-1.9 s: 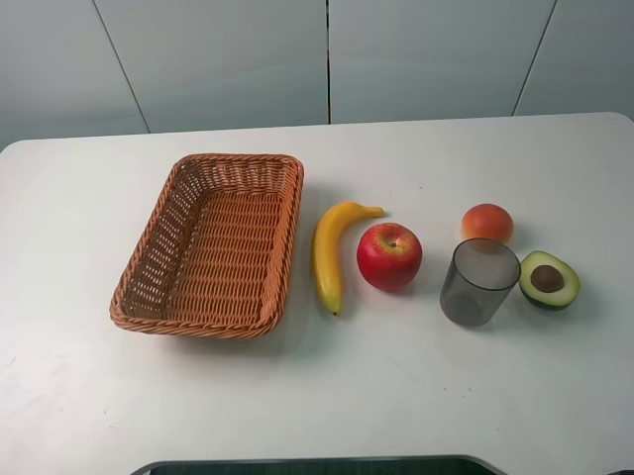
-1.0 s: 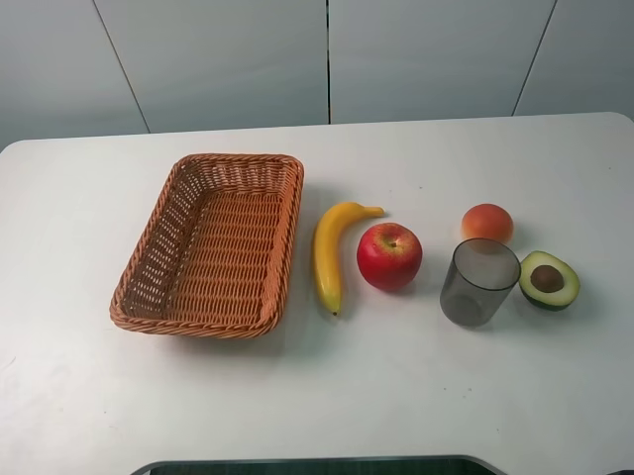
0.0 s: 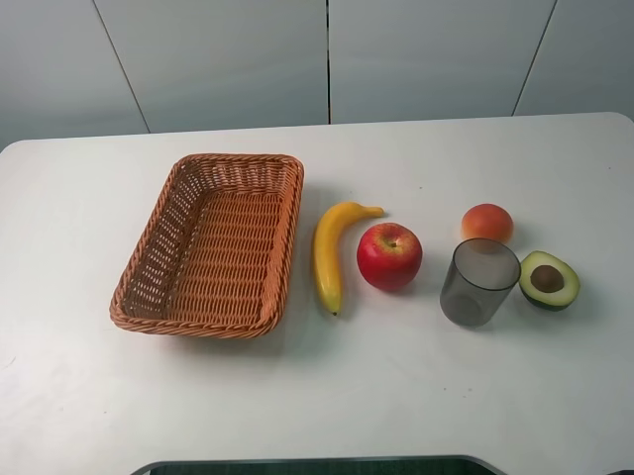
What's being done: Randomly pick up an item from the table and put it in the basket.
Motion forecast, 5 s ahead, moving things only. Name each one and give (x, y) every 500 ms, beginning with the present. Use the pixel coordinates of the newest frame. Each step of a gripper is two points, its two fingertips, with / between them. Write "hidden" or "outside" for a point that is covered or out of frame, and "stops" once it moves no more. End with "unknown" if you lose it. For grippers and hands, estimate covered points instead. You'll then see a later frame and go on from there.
red apple: (389, 256) (389, 256) (389, 256) (389, 256) (389, 256) (389, 256) (389, 256) (390, 254) (391, 236) (388, 208) (312, 186)
black robot gripper: outside outside outside (445, 219)/(466, 198) (399, 250)/(411, 216) (384, 267)/(393, 226) (385, 277)/(393, 235) (386, 280)/(393, 238) (384, 262)/(393, 223) (377, 235)/(391, 200) (294, 210)/(322, 180)

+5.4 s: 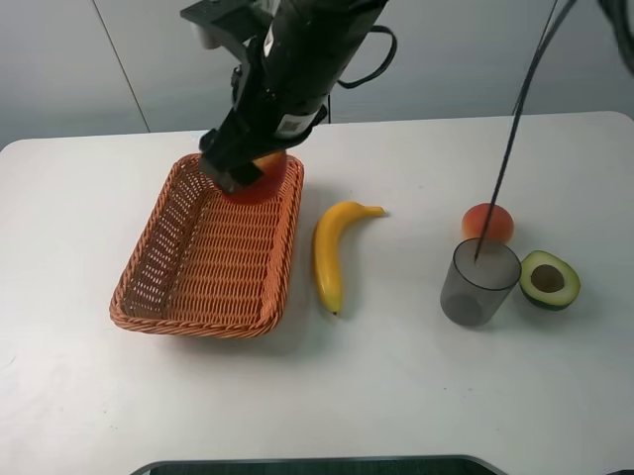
red apple: (251, 169) (237, 204) (224, 228) (245, 208) (255, 202) stops
black robot gripper: (227, 190)/(266, 164) (209, 230)/(256, 199) (192, 257)/(252, 224) (237, 197)/(304, 161) (379, 143)/(457, 125) outside outside outside outside outside outside

